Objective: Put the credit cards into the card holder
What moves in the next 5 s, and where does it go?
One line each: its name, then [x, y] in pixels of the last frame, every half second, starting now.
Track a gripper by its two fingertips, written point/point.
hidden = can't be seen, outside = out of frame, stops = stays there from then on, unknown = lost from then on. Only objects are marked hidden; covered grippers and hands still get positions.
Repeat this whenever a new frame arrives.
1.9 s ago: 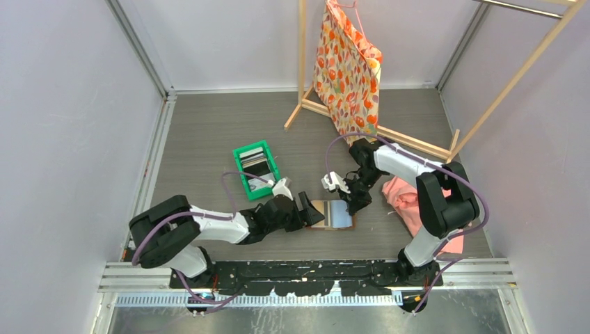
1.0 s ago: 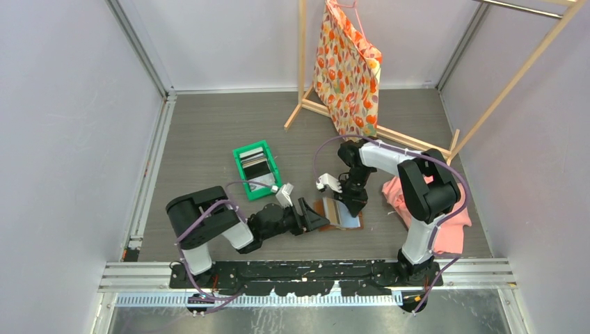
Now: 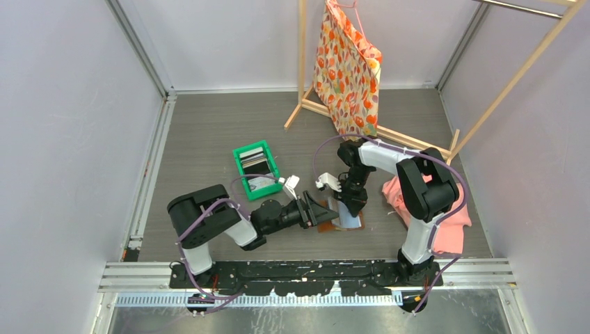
brown leather card holder: [341, 215] [339, 216] [338, 216] [338, 216] [338, 214] [327, 213] [320, 215] [314, 222] [306, 228] stops
robot's left gripper: [331, 215]/[338, 213] [299, 209]/[315, 208] [299, 218]/[317, 216] [320, 212]/[334, 208] [327, 218]/[330, 218] [313, 214]/[314, 214] [307, 223]/[310, 223] [309, 224]/[310, 225] [297, 224]/[302, 229] [299, 227]/[314, 240] [301, 235]/[317, 244]
robot's right gripper: [353, 215]/[353, 214] [353, 215]/[353, 214] [353, 215]/[353, 214] [353, 215]/[353, 214] [352, 215]/[352, 214] [339, 208]/[339, 207] [325, 211]/[324, 210] [330, 212]/[323, 204] [346, 194]/[347, 183] [358, 194]/[364, 182] [352, 198]/[358, 185]

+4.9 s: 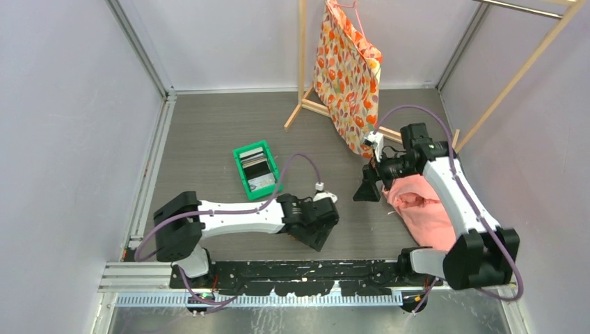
brown leather card holder: [305, 227] [306, 221] [307, 216] [307, 215] [308, 215] [312, 215] [314, 215] [317, 215] [319, 216] [319, 218] [319, 224]
robot's left gripper: [302, 235]/[319, 245] [304, 234]/[311, 235] [305, 228]/[312, 228] [308, 226]/[312, 226] [307, 226]/[310, 225] [300, 223]/[305, 222] [306, 210]/[311, 210] [315, 211]/[319, 211] [317, 214]/[320, 214] [316, 217]/[319, 217] [314, 224]/[317, 224]
robot's right gripper: [354, 198]/[361, 182] [334, 210]/[338, 205] [322, 220]/[328, 210] [320, 218]/[319, 204] [317, 215]/[317, 214] [327, 213]/[327, 213] [328, 215]/[328, 215] [330, 214]/[330, 214] [334, 217]/[334, 217] [331, 210]/[331, 210] [331, 219]/[325, 212]

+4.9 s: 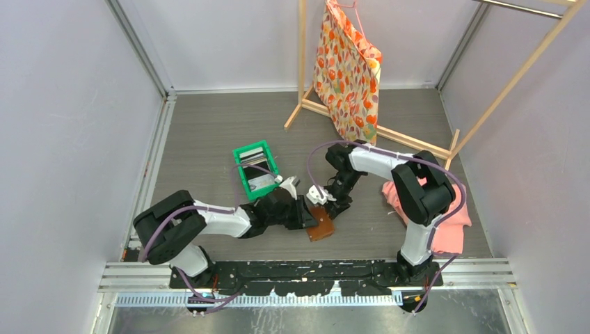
robot's right gripper: [331, 218]/[327, 213] [329, 201]/[328, 185] [322, 207]/[331, 200] [323, 211]/[328, 207] [330, 213]/[331, 213] [327, 206]/[327, 206] [321, 209]/[322, 208] stops

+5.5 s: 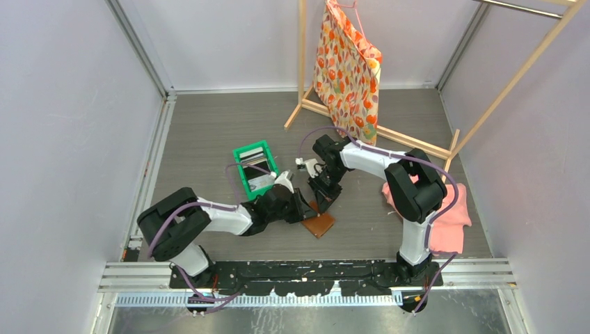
robot's left gripper: [313, 213]/[316, 212] [310, 217]/[312, 216] [314, 215]/[315, 215] [314, 215]/[315, 215] [314, 215]/[315, 215] [314, 215]/[315, 215] [312, 216]/[315, 215] [294, 201]/[306, 203] [254, 167]/[277, 182] [231, 171]/[255, 187] [231, 176]/[255, 191]
robot's right gripper: [321, 212]/[321, 212] [321, 213]/[321, 213] [322, 213]/[322, 213] [322, 214]/[322, 214] [322, 214]/[322, 214] [322, 216]/[322, 216] [317, 224]/[323, 219] [343, 192]/[350, 180] [372, 160]/[394, 147] [383, 144]/[410, 134] [384, 145]/[412, 135]

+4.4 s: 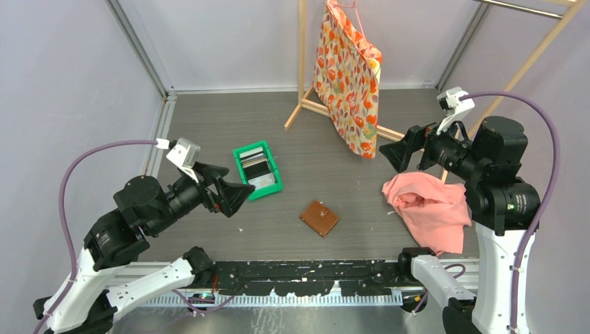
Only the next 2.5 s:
robot's left gripper: [232, 169]/[256, 185] [231, 175]/[255, 190] [229, 180]/[253, 196] [230, 184]/[253, 199] stops

